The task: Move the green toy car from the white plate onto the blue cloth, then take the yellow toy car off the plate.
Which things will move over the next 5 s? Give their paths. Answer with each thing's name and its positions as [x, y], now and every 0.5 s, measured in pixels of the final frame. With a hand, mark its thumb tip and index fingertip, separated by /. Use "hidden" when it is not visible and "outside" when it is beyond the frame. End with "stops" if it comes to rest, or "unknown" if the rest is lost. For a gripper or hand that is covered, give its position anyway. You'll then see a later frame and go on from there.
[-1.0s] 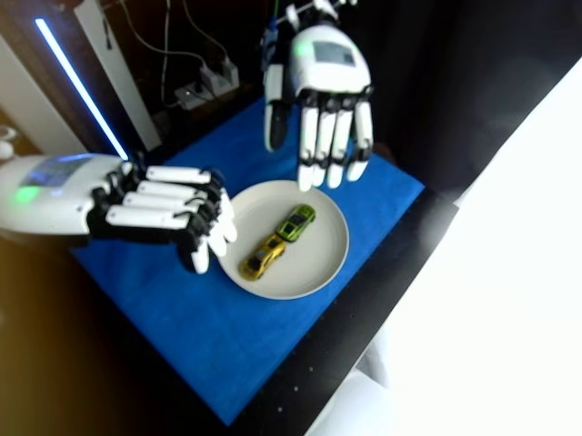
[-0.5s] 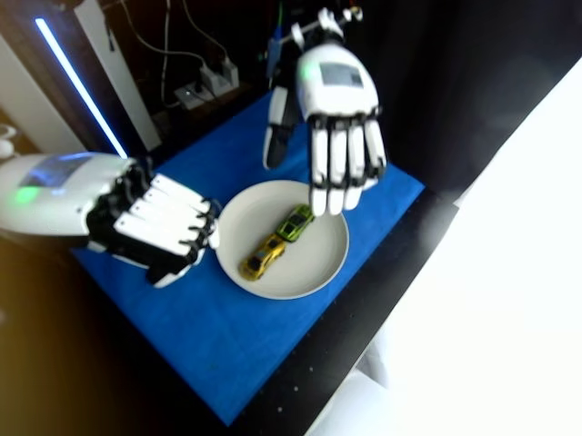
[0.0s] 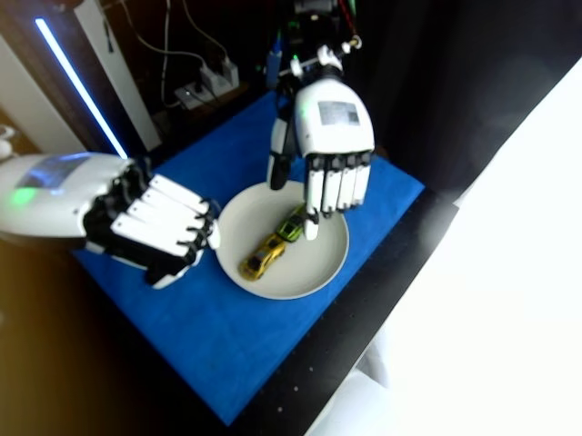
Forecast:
green toy car: [296, 223] [296, 223] [296, 223] [296, 223] [296, 223] [295, 214] [292, 203] [286, 185] [269, 149] [260, 144] [253, 153]
left robot hand: [175, 238]/[215, 246] [171, 238]/[210, 247] [169, 236]/[208, 245] [170, 236]/[210, 244] [169, 236]/[207, 245] [169, 235]/[207, 244] [169, 233]/[207, 242] [168, 233]/[206, 242] [166, 237]/[202, 246] [167, 240]/[205, 249] [167, 242]/[206, 250]
right robot hand: [276, 187]/[310, 237] [269, 199]/[300, 247] [272, 205]/[302, 251] [275, 209]/[300, 252] [281, 211]/[298, 250] [283, 203]/[297, 237] [282, 194]/[296, 220] [278, 179]/[290, 199] [258, 146]/[268, 163] [250, 139]/[261, 156] [241, 135]/[266, 172]

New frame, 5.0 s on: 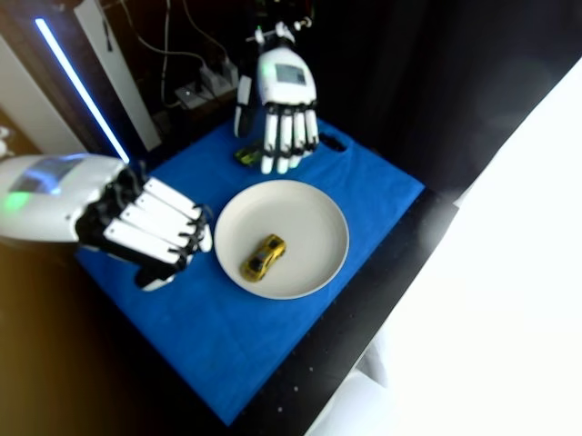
left robot hand: [167, 242]/[206, 250] [193, 259]/[234, 262] [219, 257]/[256, 254] [246, 254]/[277, 247] [250, 256]/[280, 249] [254, 256]/[284, 251] [256, 257]/[285, 253] [259, 258]/[287, 256] [260, 259]/[287, 259] [261, 260]/[283, 262] [259, 256]/[280, 259]
right robot hand: [241, 135]/[266, 172] [244, 119]/[290, 153] [257, 120]/[289, 145] [271, 121]/[287, 137] [276, 123]/[285, 124] stops

